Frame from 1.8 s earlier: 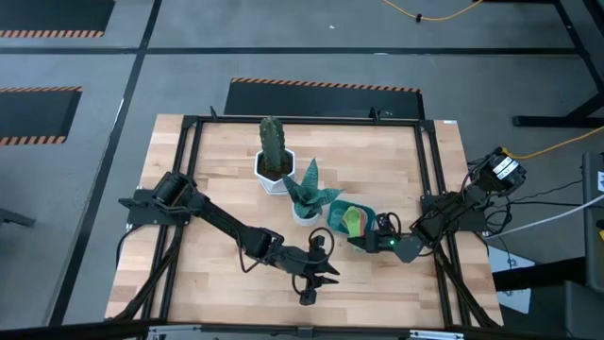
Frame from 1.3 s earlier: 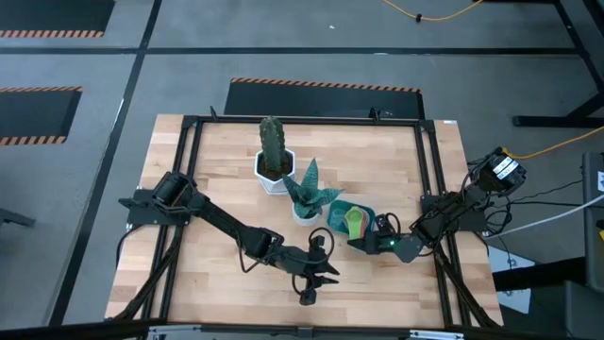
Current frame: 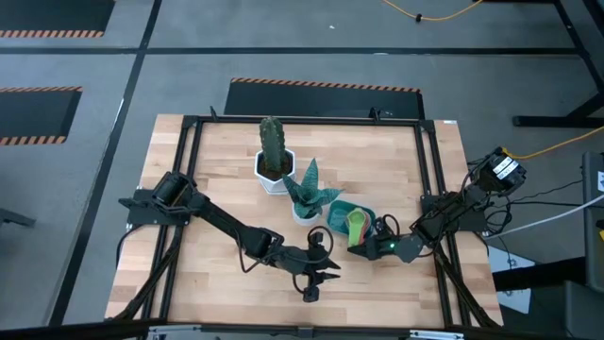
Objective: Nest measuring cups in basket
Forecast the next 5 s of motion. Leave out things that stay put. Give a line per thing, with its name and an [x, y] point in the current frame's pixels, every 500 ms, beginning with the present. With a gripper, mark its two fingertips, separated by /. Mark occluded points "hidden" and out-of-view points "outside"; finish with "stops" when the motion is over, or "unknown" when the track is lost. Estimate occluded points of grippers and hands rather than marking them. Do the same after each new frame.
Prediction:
nested colorful measuring cups: [358, 227] [359, 233] [360, 239] [360, 240] [357, 237] stops
robot's left gripper: [341, 269]/[340, 276] [341, 269]/[340, 276] [341, 268]/[341, 275] [341, 268]/[341, 275] [341, 268]/[341, 275] [341, 268]/[341, 275] [341, 268]/[341, 275] [346, 222]/[347, 229] [273, 181]/[274, 188] [234, 174]/[235, 180] [231, 174]/[232, 181]
robot's right gripper: [347, 250]/[350, 249] [348, 254]/[352, 253] [355, 270]/[358, 267] [360, 277]/[363, 273] [359, 272]/[363, 268] [358, 266]/[363, 262] [368, 265]/[368, 260] [377, 232]/[372, 224] [368, 215]/[364, 204] [375, 195]/[372, 183] [382, 187]/[380, 175]

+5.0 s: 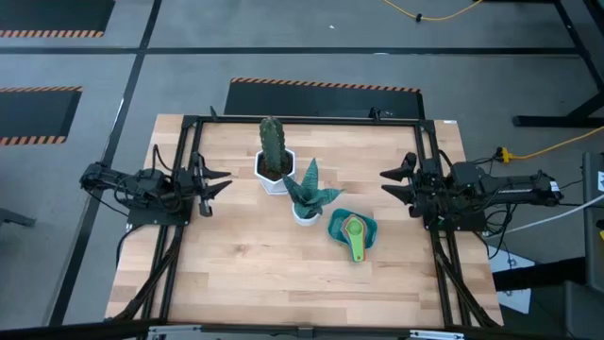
robot's left gripper: [231, 174]/[232, 181] [234, 168]/[235, 174] [234, 168]/[236, 174] [234, 168]/[236, 174] [233, 166]/[235, 172] [233, 164]/[235, 169] [233, 164]/[235, 170] [239, 178]/[240, 184] [240, 187]/[240, 193] stops
robot's right gripper: [382, 187]/[380, 175] [371, 179]/[371, 166] [381, 181]/[381, 169] [380, 189]/[380, 177] stops

